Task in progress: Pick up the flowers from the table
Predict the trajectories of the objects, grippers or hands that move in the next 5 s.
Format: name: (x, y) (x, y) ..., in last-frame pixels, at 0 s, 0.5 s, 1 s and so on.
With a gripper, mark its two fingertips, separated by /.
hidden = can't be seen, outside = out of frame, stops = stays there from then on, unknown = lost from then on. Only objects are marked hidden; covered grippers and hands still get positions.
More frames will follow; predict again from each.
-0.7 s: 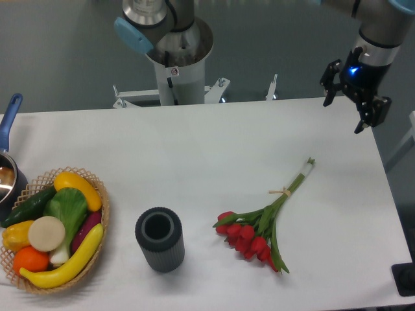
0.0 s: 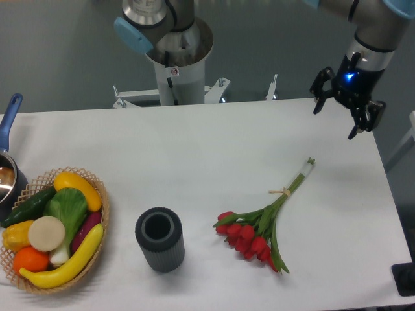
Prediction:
gripper: (350, 134)/(319, 111) (320, 162)/(289, 139) (296, 191)/(267, 167) (291, 202)/(262, 180) (295, 209)/(265, 188) (288, 218)/(258, 199) (278, 215)/(250, 195) (281, 220)/(253, 201) (277, 219)/(253, 203) (274, 217)/(260, 209) (276, 217)/(266, 211)

